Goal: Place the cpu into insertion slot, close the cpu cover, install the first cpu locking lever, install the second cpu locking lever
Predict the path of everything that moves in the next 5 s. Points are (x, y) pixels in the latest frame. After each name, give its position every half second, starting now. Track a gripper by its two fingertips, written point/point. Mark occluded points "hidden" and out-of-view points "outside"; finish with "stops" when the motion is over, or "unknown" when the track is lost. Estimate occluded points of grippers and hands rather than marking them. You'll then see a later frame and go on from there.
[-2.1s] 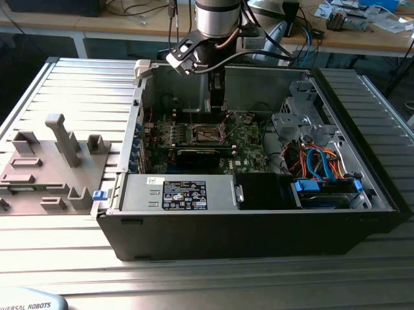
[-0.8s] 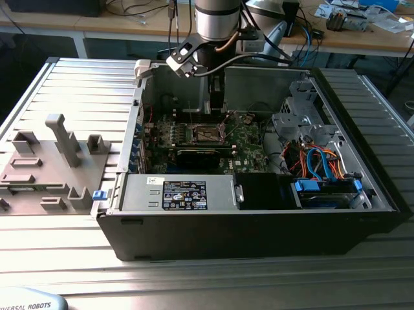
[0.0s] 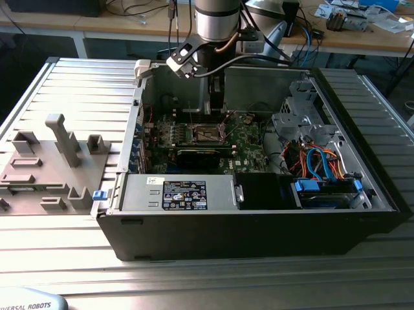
silver CPU chip: (216, 110) (216, 112) (216, 114) (215, 115) (215, 117) stops
gripper: (215, 115)/(215, 103) (215, 115)/(215, 103) (215, 116)/(214, 104) (215, 119)/(214, 107) (214, 122)/(214, 110) stops

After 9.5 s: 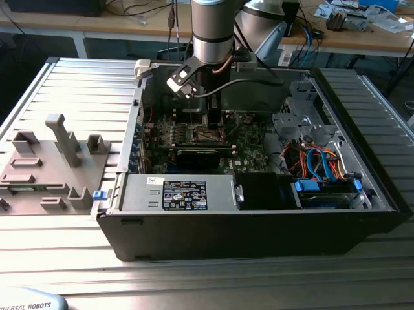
gripper: (213, 127)/(211, 116) (213, 128)/(211, 116) (212, 130)/(211, 118) (212, 130)/(211, 118) (212, 131)/(211, 119) (212, 133)/(211, 121) stops

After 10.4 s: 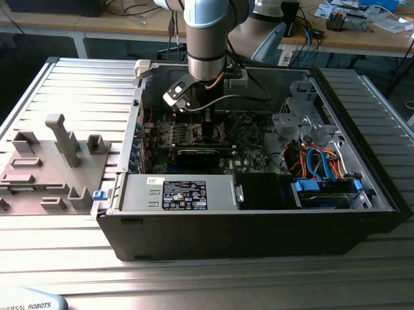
gripper: (207, 140)/(207, 127) (207, 140)/(207, 127) (207, 139)/(207, 126) (208, 134)/(207, 121) (208, 132)/(207, 121) (208, 128)/(207, 123) (208, 125)/(208, 125) (207, 123)/(207, 123) (208, 119)/(208, 119) (209, 109)/(209, 109) (209, 109)/(209, 109)

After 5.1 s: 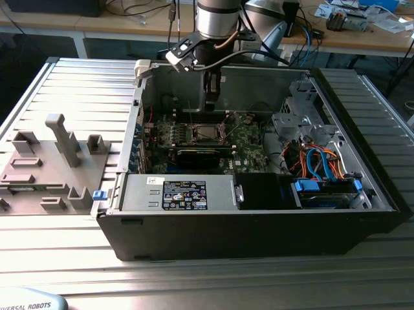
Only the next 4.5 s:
gripper: (209, 109)/(209, 109) (209, 109)/(209, 109) (209, 109)/(209, 109) (210, 109)/(210, 109) (215, 110)/(215, 109) (224, 110)/(224, 110) (231, 110)/(231, 110) (239, 110)/(239, 110) (242, 111)/(242, 111) (245, 114)/(245, 114)

